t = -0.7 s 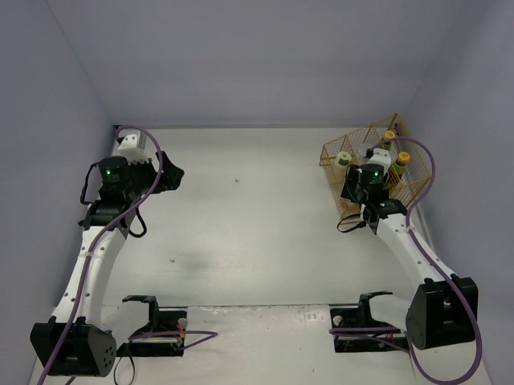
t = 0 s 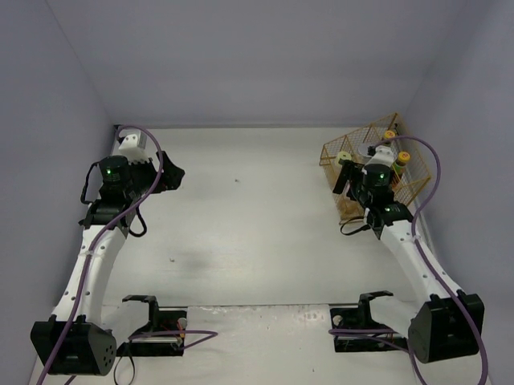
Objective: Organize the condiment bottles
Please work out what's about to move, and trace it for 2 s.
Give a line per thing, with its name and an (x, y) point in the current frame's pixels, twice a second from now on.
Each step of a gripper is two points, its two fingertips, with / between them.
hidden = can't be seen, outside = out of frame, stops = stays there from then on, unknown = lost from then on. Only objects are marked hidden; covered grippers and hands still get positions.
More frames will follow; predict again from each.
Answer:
left gripper: (184, 172)/(177, 188) (180, 182)/(173, 200) (173, 202)/(166, 224) (170, 217)/(163, 241) (171, 223)/(164, 246)
right gripper: (334, 192)/(349, 197) (349, 200)/(367, 206) (363, 224)/(381, 230) (367, 238)/(385, 245) (367, 241)/(385, 249)

